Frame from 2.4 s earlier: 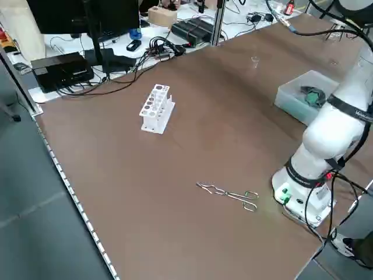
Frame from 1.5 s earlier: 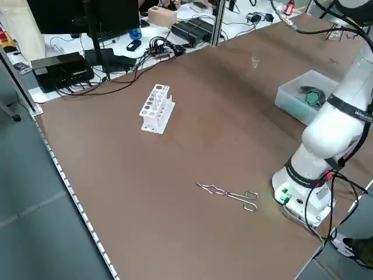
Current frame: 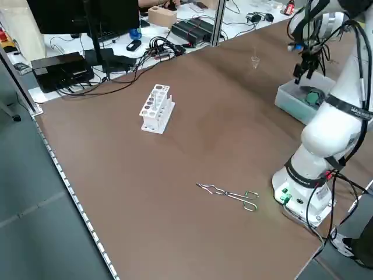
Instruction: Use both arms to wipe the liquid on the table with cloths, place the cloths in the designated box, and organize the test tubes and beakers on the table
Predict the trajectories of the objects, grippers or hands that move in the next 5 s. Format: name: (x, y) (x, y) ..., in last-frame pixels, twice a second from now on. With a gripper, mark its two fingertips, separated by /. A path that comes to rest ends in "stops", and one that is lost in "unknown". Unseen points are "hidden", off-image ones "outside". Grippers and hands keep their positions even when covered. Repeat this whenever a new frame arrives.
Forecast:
green cloth: (296, 106) (296, 106) (296, 106) (296, 105) (298, 100) (292, 96) (272, 95) (252, 94) (241, 100) (242, 116) (244, 132)
robot's left gripper: (308, 78)/(297, 83) (305, 97)/(295, 101) (305, 100)/(296, 104) (301, 103)/(295, 107) (296, 100)/(295, 101) (289, 74)/(289, 74) (270, 57)/(270, 57) (241, 65)/(241, 65) (239, 97)/(239, 97) (243, 118)/(242, 118) (245, 139)/(244, 139)
robot's right gripper: (311, 8)/(307, 11) (311, 9)/(306, 12) (311, 9)/(306, 12) (311, 9)/(306, 13) (310, 9)/(306, 13) (310, 12)/(304, 16) (312, 27)/(305, 30) (319, 56)/(311, 59) (316, 83)/(306, 87) (314, 92)/(304, 96) (307, 93)/(305, 94)

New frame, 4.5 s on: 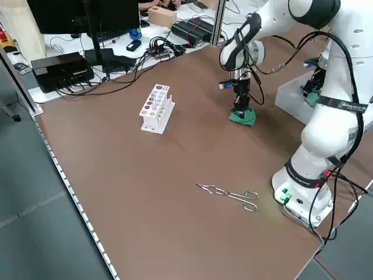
green cloth: (242, 116) (244, 132) (235, 145) (230, 146) (233, 132) (237, 117) (236, 113) (227, 126) (222, 133) (229, 117) (237, 101)
green and grey cloth: (314, 97) (311, 95) (311, 71) (311, 53) hidden hidden hidden hidden hidden hidden hidden
robot's left gripper: (243, 118)/(242, 118) (245, 139)/(244, 139) (232, 155)/(231, 156) (215, 150)/(215, 150) (227, 118)/(227, 118) (234, 98)/(234, 98) (237, 108)/(237, 108) (221, 127)/(221, 127) (207, 137)/(207, 137) (222, 114)/(221, 114) (234, 91)/(234, 91)
robot's right gripper: (314, 92)/(304, 96) (307, 93)/(305, 94) (309, 75)/(308, 76) (310, 38)/(309, 39) (307, 47)/(307, 48) (318, 56)/(317, 56) (327, 59)/(326, 59) (333, 57)/(333, 57) (336, 57)/(336, 57) (327, 63)/(326, 63) (321, 67)/(321, 67)

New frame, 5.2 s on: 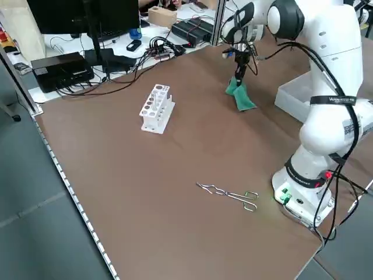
green cloth: (240, 95) (256, 72) (270, 64) (281, 80) (292, 96) (296, 102) stops
robot's left gripper: (239, 85)/(238, 85) (239, 60)/(239, 60) (280, 48)/(280, 48) (301, 74)/(301, 74) (305, 84)/(304, 84) (299, 67)/(294, 69) (267, 41)/(260, 48) (259, 42)/(253, 52) (256, 43)/(250, 54) stops
robot's right gripper: (322, 67)/(322, 67) (337, 62)/(336, 62) (343, 59)/(343, 59) (338, 61)/(337, 61) (322, 69)/(322, 69) (315, 53)/(314, 53) (319, 30)/(319, 29) (325, 50)/(324, 50) (326, 73)/(324, 74) (327, 69)/(318, 73) (317, 49)/(307, 53)

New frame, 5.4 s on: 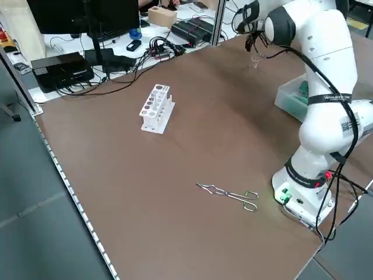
glass test tube: (254, 57) (254, 57) (254, 57) (254, 57) (254, 57) (254, 57) (254, 57) (254, 58) (254, 54) (246, 52) (224, 56)
robot's left gripper: (253, 42)/(249, 49) (254, 40)/(249, 47) (252, 41)/(248, 49) (252, 46)/(248, 53) (254, 51)/(249, 58) (254, 51)/(250, 56) (254, 48)/(251, 53) (254, 49)/(252, 53) (254, 46)/(253, 49) (255, 34)/(254, 36) (237, 29)/(235, 31)
robot's right gripper: (309, 34)/(301, 38) (308, 31)/(302, 34) (305, 24)/(303, 26) (304, 19)/(302, 22) (302, 20)/(301, 21) (301, 12)/(303, 12) (295, 9)/(301, 8) (282, 23)/(293, 22) (270, 39)/(282, 40) (263, 51)/(274, 54) (255, 58)/(265, 62)

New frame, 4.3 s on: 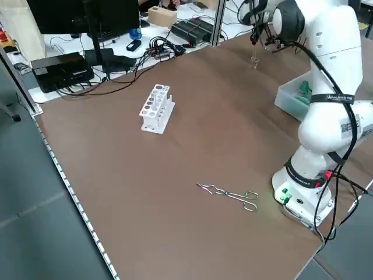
glass test tube: (255, 51) (233, 55) (211, 59) (189, 62) (168, 76) (156, 86) (154, 93) (155, 94) (155, 95) (156, 96) (156, 100)
small glass beaker: (255, 62) (255, 62) (255, 62) (255, 62) (255, 62) (255, 62) (255, 62) (254, 59) (253, 55) (258, 48) (270, 36)
robot's left gripper: (256, 40)/(254, 43) (246, 27)/(244, 29) (220, 32)/(219, 33) (191, 43)/(190, 45) (157, 59)/(156, 62) (157, 73)/(156, 75) (155, 77)/(155, 80) (154, 76)/(154, 79) (156, 79)/(156, 82) (157, 74)/(155, 84) (164, 49)/(159, 61)
robot's right gripper: (265, 46)/(277, 48) (257, 56)/(268, 60) (252, 55)/(262, 62) (252, 57)/(261, 64) (250, 60)/(260, 68) (248, 62)/(257, 70) (248, 64)/(255, 70) (249, 66)/(252, 69) (247, 61)/(250, 63) (251, 50)/(253, 53) (264, 38)/(266, 40)

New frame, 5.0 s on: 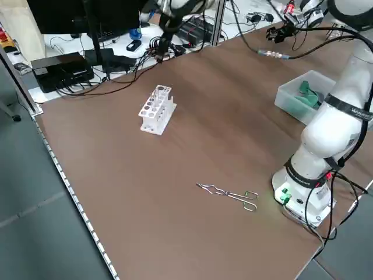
small glass beaker: (270, 36) (288, 26) (305, 16) (322, 6) hidden hidden hidden hidden hidden hidden hidden
robot's left gripper: (164, 49)/(159, 61) (205, 12)/(194, 21) outside/(215, 4) (233, 2)/(217, 7) (231, 3)/(213, 7) stops
robot's right gripper: (264, 38)/(266, 40) (282, 26)/(284, 28) (302, 20)/(305, 21) (319, 9)/(323, 10) (332, 8)/(336, 9) (341, 13)/(344, 14) (340, 16)/(343, 17) (337, 17)/(340, 18) (336, 17)/(339, 18) (335, 18)/(339, 20) (335, 17)/(342, 20)

